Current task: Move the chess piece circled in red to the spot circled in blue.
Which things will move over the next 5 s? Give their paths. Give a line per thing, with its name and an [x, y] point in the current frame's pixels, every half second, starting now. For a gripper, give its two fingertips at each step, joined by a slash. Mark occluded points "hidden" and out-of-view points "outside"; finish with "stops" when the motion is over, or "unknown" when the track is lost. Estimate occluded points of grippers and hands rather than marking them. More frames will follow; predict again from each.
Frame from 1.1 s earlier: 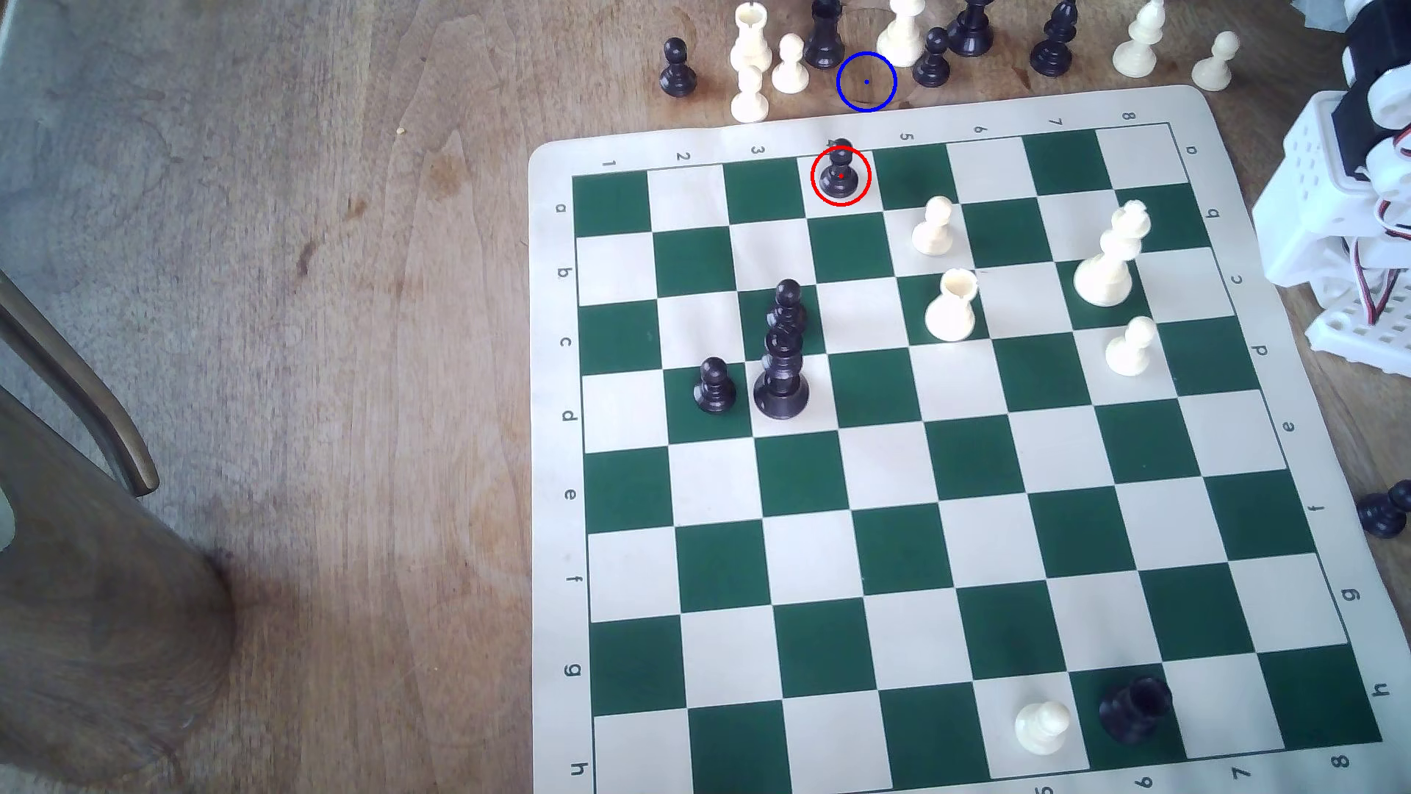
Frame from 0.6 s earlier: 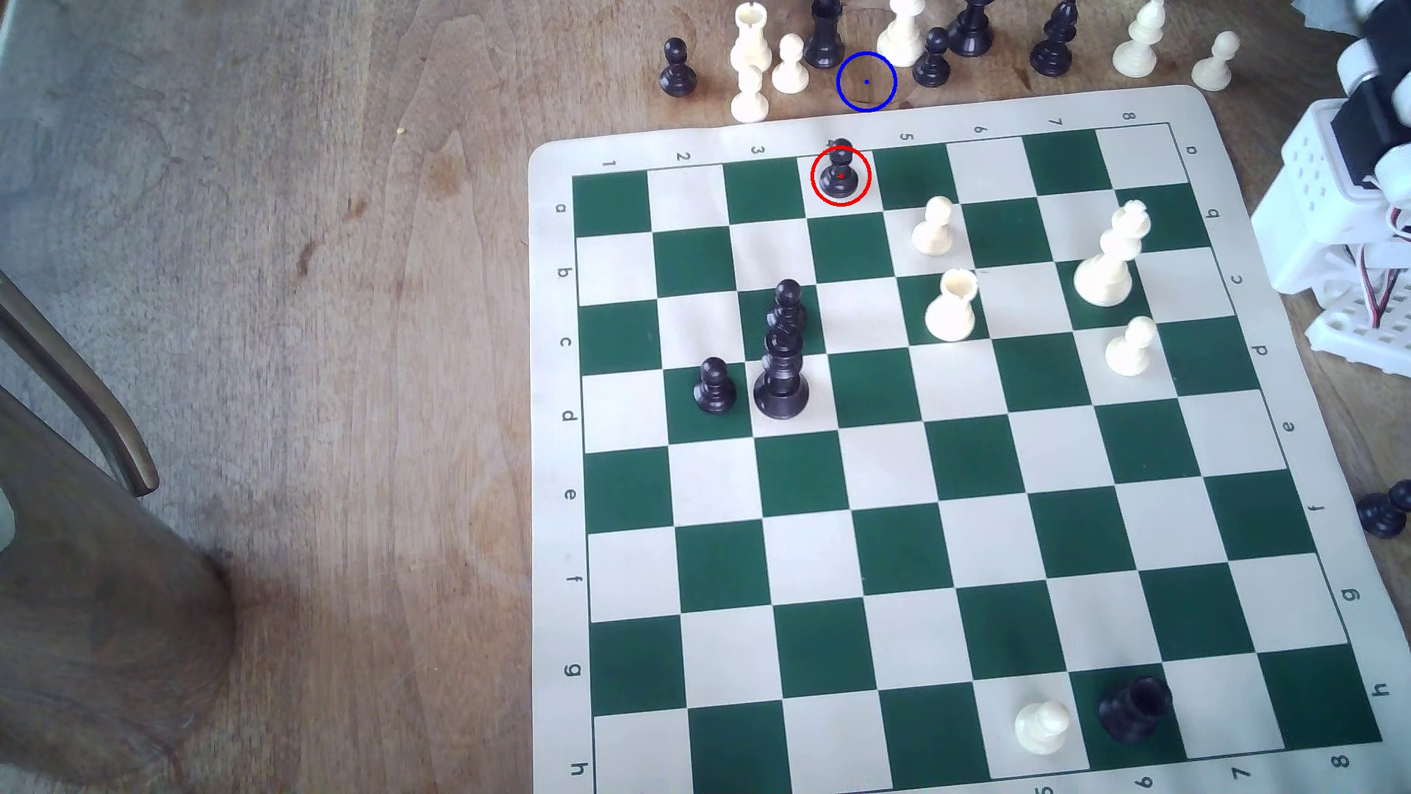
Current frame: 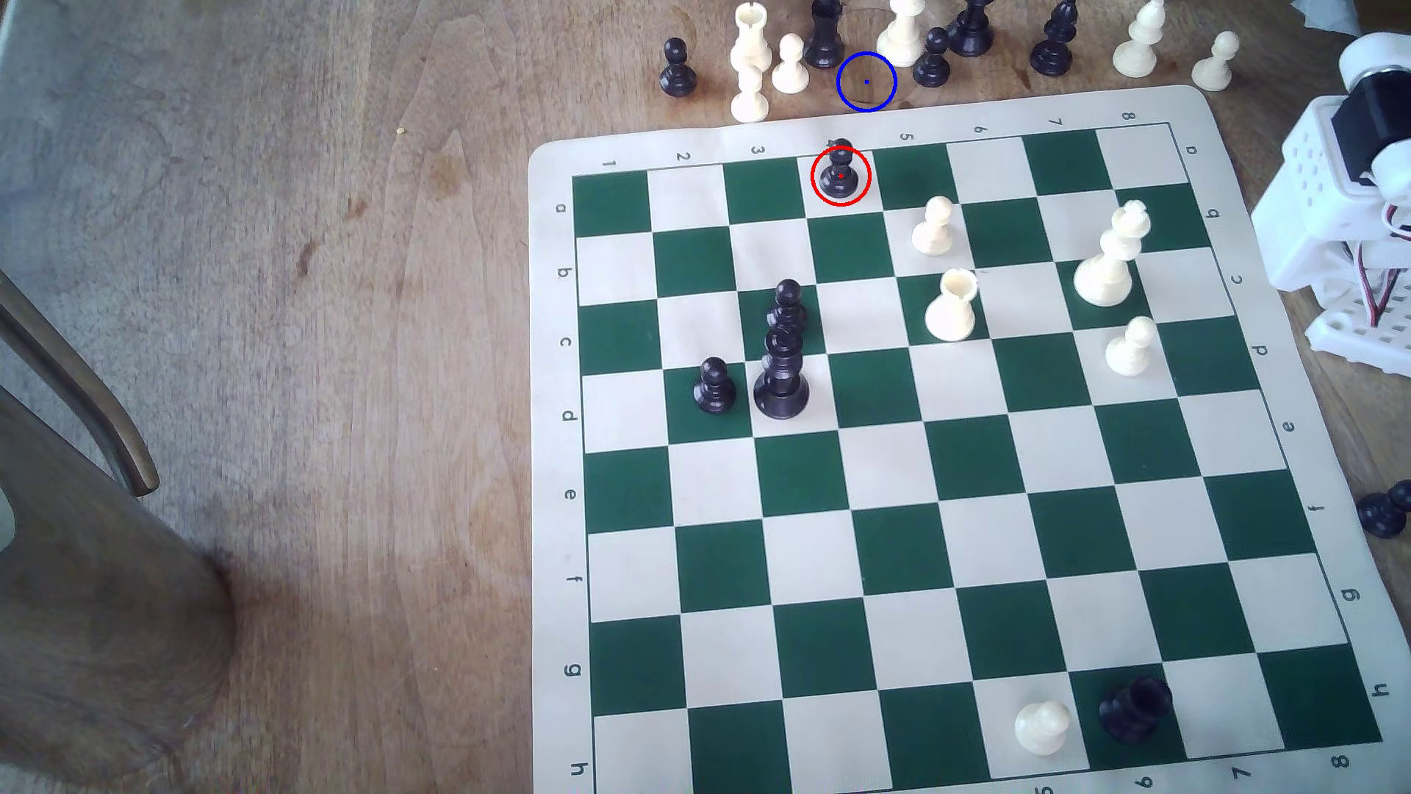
black pawn: [838, 170] [838, 170] [838, 170] [838, 170] [838, 170] [838, 170] [838, 170] [839, 170] [844, 163] [848, 157] [860, 115]
gripper: outside outside [947, 71]/[957, 40] [872, 124]/[892, 83] [826, 157]/[847, 120] [821, 173]/[840, 139] [823, 194]/[841, 159] [831, 200]/[847, 168] [830, 189]/[839, 169] [832, 197]/[835, 190] [837, 166]/[840, 158]

